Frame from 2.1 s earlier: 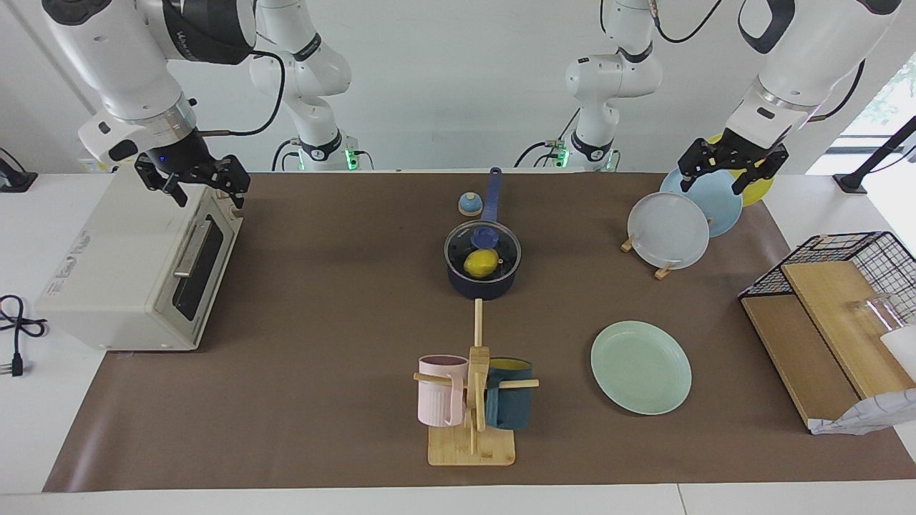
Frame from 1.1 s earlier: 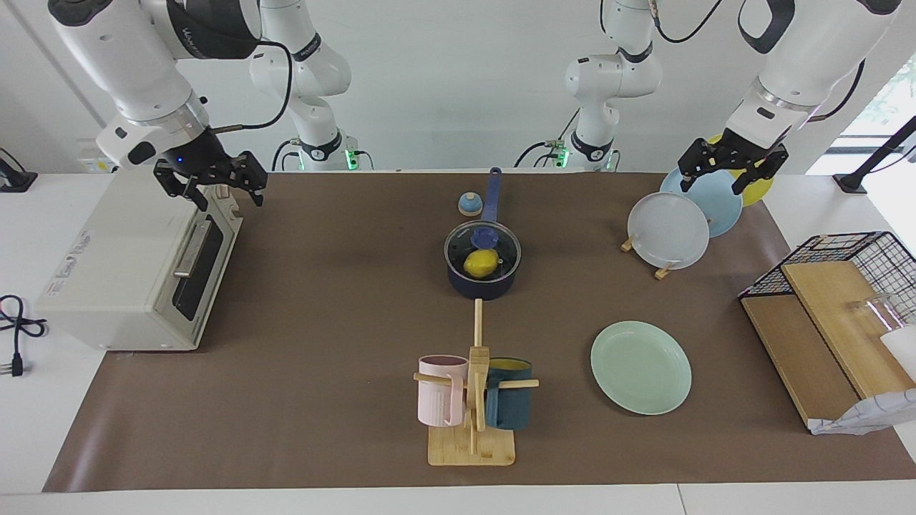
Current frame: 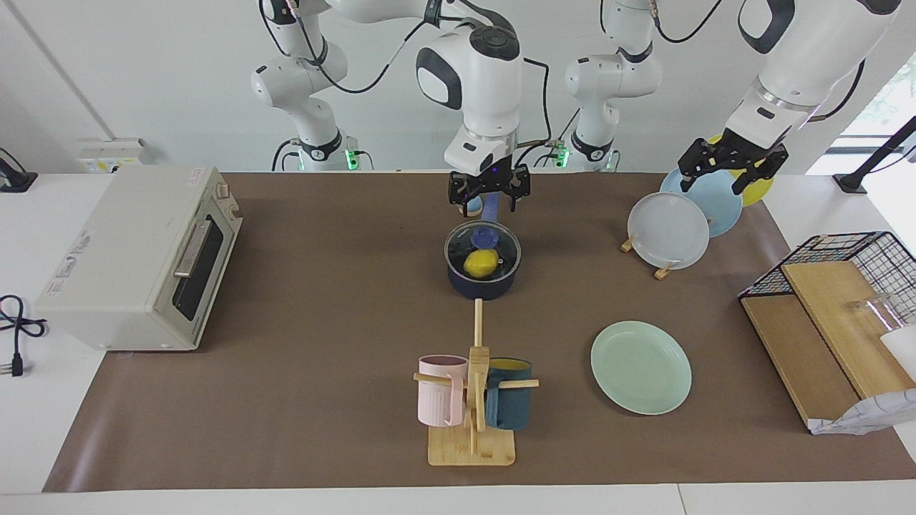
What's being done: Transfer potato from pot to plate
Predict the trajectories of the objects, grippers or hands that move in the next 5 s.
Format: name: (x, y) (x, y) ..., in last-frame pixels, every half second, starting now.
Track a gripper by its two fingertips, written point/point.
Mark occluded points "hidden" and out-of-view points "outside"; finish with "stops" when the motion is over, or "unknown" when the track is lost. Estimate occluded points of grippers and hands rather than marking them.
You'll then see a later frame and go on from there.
glass lid with blue knob: (482, 250) (482, 250) (482, 250) (482, 250) (482, 250) (482, 250) (482, 250) (479, 249) (435, 275) (344, 312) (292, 340)
robot's left gripper: (688, 188)/(736, 190) (688, 188)/(736, 190) (688, 188)/(736, 190) (688, 188)/(736, 190) (688, 188)/(736, 190) (687, 188)/(735, 190) (688, 188)/(736, 190) (684, 189)/(732, 191) (657, 190)/(705, 190) (569, 192)/(613, 189) (490, 219)/(530, 217)
robot's right gripper: (466, 214)/(510, 209) (460, 228)/(499, 223) (461, 235)/(499, 229) (462, 242)/(500, 235) (464, 245)/(502, 238) (468, 247)/(498, 241) (471, 247)/(498, 242) (468, 245)/(495, 241) (391, 282)/(421, 276) (297, 321)/(328, 310) (275, 339)/(305, 328)

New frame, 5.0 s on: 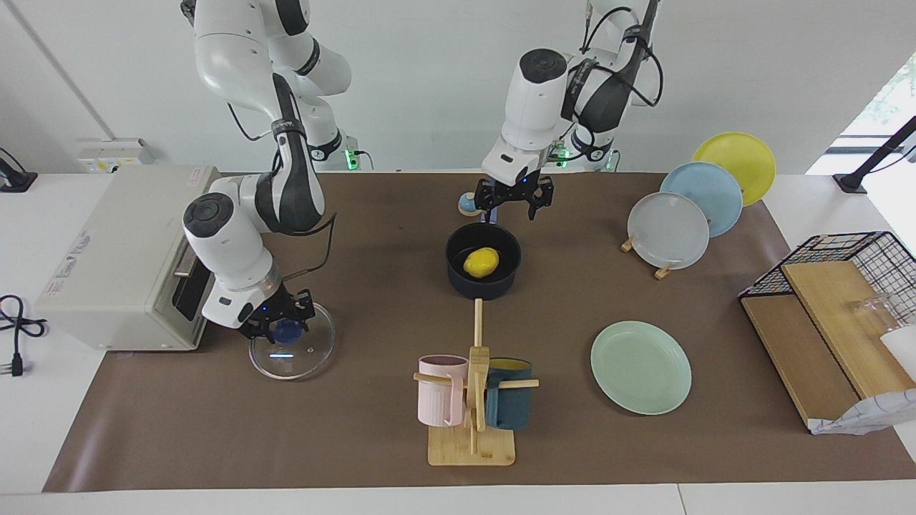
yellow potato: (481, 262) (481, 262) (483, 262) (486, 261) (485, 261) (485, 260) (485, 259) (487, 256) (493, 249) (527, 238) (602, 278)
robot's left gripper: (490, 219)/(530, 216) (472, 252)/(510, 249) (468, 270)/(505, 265) (467, 273)/(503, 269) (466, 271)/(502, 268) (467, 270)/(499, 268) (475, 273)/(495, 271) (476, 271)/(496, 269) (480, 264)/(500, 262) (507, 249)/(529, 246) (604, 294)/(627, 292)
robot's right gripper: (275, 339)/(305, 328) (280, 344)/(309, 333) (271, 340)/(313, 325) (235, 243)/(286, 234) (227, 218)/(277, 215) (224, 216)/(274, 213) (211, 215)/(262, 214) (199, 214)/(249, 214) (203, 216)/(254, 216) (189, 216)/(240, 217) (184, 212)/(235, 213)

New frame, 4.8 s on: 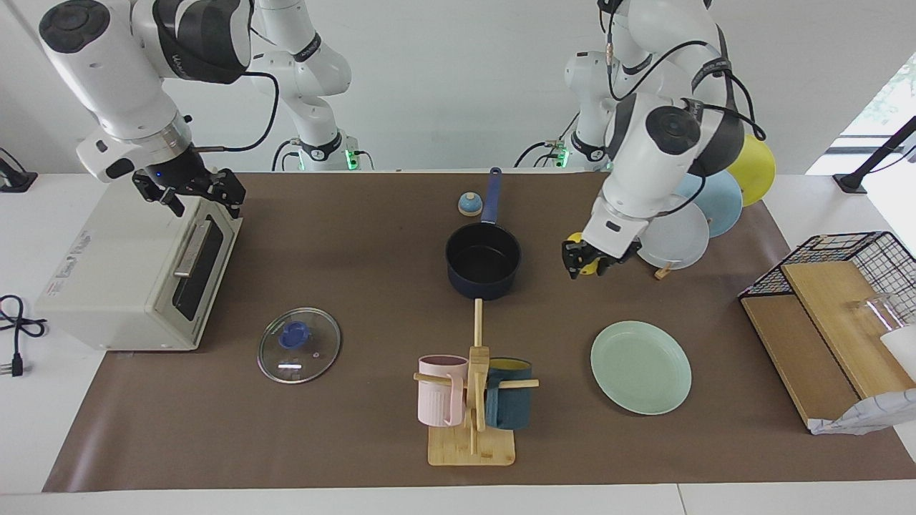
yellow potato: (582, 253) (646, 334) (646, 352) (644, 356) stops
robot's left gripper: (573, 275)/(596, 272) (643, 354)/(666, 352) (642, 378)/(663, 375) (639, 379)/(661, 376) (667, 350)/(708, 344) (713, 241)/(760, 235) (690, 191)/(736, 188) (679, 206)/(724, 203) (681, 175)/(726, 173) stops

